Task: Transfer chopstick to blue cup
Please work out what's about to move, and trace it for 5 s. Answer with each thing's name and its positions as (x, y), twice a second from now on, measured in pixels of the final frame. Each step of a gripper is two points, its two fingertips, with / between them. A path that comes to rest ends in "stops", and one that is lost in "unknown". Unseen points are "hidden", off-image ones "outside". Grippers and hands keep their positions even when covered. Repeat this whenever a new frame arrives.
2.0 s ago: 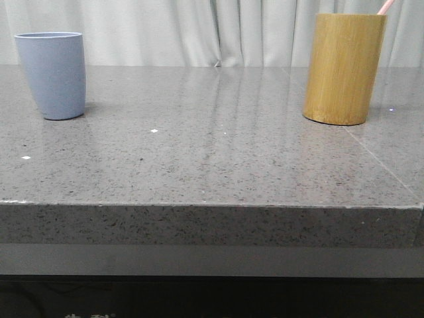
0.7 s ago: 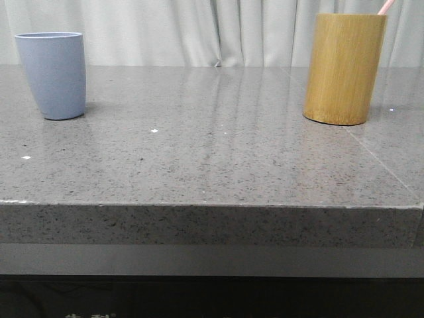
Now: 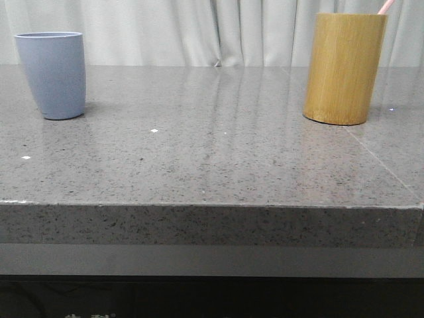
blue cup: (54, 76) (54, 76) (54, 76) (54, 76) (60, 69) (66, 61) (110, 43) (163, 48) (187, 75) (188, 76) (189, 78)
black gripper: outside outside outside (25, 10)/(33, 1) (28, 15)/(41, 8) (32, 21)/(50, 17) outside outside (154, 46)/(176, 43) outside outside

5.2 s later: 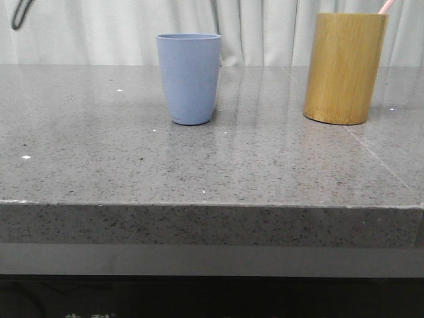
pink chopstick: (380, 15) (380, 15) (380, 15) (380, 15) (380, 15) (373, 7) hidden (187, 5) (209, 18) (215, 27) (212, 29)

